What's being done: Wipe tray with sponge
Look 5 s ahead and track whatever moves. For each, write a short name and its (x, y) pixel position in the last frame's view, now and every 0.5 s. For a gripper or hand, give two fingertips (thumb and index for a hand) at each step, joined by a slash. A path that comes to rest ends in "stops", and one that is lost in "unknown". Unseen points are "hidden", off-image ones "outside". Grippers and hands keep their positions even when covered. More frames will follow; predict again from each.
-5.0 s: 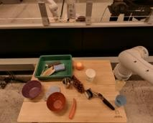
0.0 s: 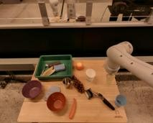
human hand: outside outside outside outside outside outside outside outside (97, 3)/(98, 5) (99, 3)/(101, 5) (104, 3)/(106, 6)
robot's right gripper: (109, 82)/(103, 66) (108, 81)/(103, 65) (107, 79)/(102, 64) (102, 77)/(96, 61) (89, 72)/(82, 58) (78, 70)/(70, 57) (71, 69)/(64, 57) (66, 69)/(60, 57) (62, 70)/(56, 58) (62, 69)/(57, 58) (63, 70)/(58, 59)

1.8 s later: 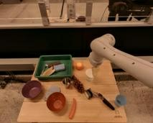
human hand: outside outside outside outside outside (98, 3)/(100, 5) (102, 3)/(104, 6) outside outside outside outside
robot's right gripper: (94, 74)/(87, 59) (82, 70)/(75, 57) (74, 69)/(67, 57) (68, 69)/(61, 57) (64, 69)/(58, 58) (62, 70)/(56, 58) (63, 70)/(58, 59) (64, 70)/(60, 59) (65, 71)/(61, 61) (63, 70)/(61, 64) (62, 70)/(60, 65)

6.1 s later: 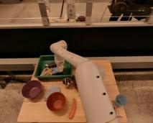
blue sponge: (56, 70) (55, 70) (53, 71) (54, 72) (57, 73) (60, 71) (58, 67) (56, 70) (55, 72) (60, 71) (60, 68)
yellow banana peel: (47, 72) (46, 72) (46, 71) (47, 73) (50, 74) (52, 72) (48, 71) (48, 72) (48, 73) (52, 72) (52, 69)
dark brown wrapper: (53, 65) (53, 65) (52, 66) (52, 66) (52, 66) (52, 66) (49, 66) (48, 66) stops
small metal spoon: (44, 70) (44, 70) (44, 70) (43, 71) (43, 72) (43, 72) (42, 72) (42, 72) stops
human hand: outside outside outside outside (92, 9)/(92, 12) (92, 16)/(93, 19) (92, 19)/(93, 22) outside outside outside (63, 21)/(60, 21)
robot's right gripper: (60, 68)/(59, 68) (59, 68)/(59, 67) (56, 69)/(56, 68) (53, 71)/(52, 70) (60, 71)/(59, 71) (64, 68)/(64, 67) (61, 65)/(60, 64) (55, 67)/(54, 66) (56, 70)/(55, 69) (63, 69)/(63, 68) (63, 64)/(63, 64)

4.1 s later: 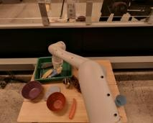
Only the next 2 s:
blue sponge: (55, 73) (61, 71) (59, 67) (56, 70) (53, 73)
yellow banana peel: (48, 74) (53, 72) (51, 68) (48, 71) (45, 75)
human hand: outside outside (63, 21)/(60, 21) (63, 20)/(61, 20) (64, 18)/(61, 18)
robot's right gripper: (57, 70)/(56, 70) (64, 68)/(63, 67) (62, 64)/(62, 64) (57, 65)/(57, 65) (56, 70)/(55, 69)

